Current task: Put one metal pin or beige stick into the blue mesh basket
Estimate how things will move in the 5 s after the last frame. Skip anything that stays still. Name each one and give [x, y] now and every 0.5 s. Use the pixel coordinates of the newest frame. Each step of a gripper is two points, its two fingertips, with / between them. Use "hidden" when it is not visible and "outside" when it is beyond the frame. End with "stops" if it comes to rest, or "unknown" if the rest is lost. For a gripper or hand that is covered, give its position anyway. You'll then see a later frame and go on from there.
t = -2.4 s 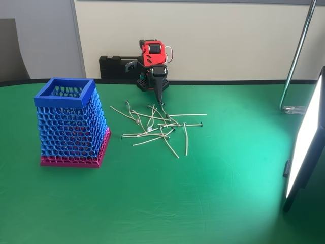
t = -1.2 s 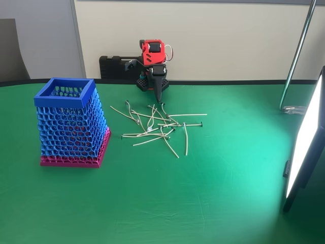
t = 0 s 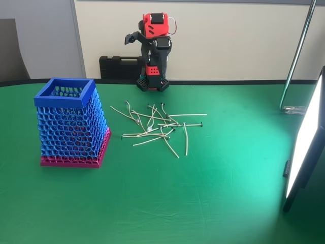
gripper: [164, 79]/[164, 79] [170, 88]/[170, 88] [167, 96]/[167, 96] [167, 102]/[167, 102] [170, 108]/[170, 108] [175, 109]/[175, 109] [177, 110]/[178, 110] [173, 111]/[174, 111] [172, 114]/[176, 114] [172, 119]/[178, 119] [172, 121]/[178, 122]

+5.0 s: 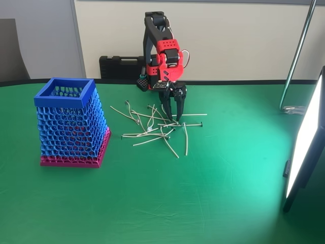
beige stick with metal tab: [158, 129] [158, 129] [158, 129] [158, 129] [157, 128] [156, 123] [156, 114] [153, 98] [140, 69] [112, 46] [80, 40]
beige stick with metal tab: [146, 134] [146, 134] [146, 134] [146, 134] [146, 134] [146, 130] [146, 125] [144, 128] [141, 138] stops
gripper: [172, 121]/[178, 122] [173, 121]/[180, 122] [175, 123]/[182, 123] [177, 123]/[184, 123] [176, 123]/[180, 123] [176, 123]/[177, 123] [177, 116]/[178, 116] [179, 97]/[180, 97] [168, 64]/[168, 63] [140, 38]/[140, 37] [93, 31]/[93, 30]

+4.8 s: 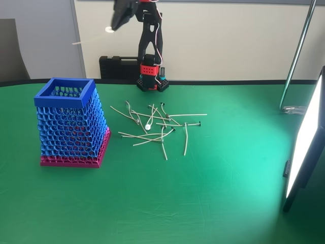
beige stick with metal tab: [93, 38] [64, 45] [54, 56] [58, 65] [55, 68] [59, 104] hidden hidden hidden hidden hidden
gripper: [112, 30]/[112, 29] [71, 38]/[71, 37] [64, 48]/[63, 47] [71, 57]/[71, 57] [67, 61]/[67, 61] [63, 63]/[61, 54] [63, 63]/[61, 52] [86, 58]/[86, 57] [129, 44]/[129, 43] [152, 41]/[152, 40] [154, 59]/[154, 59]

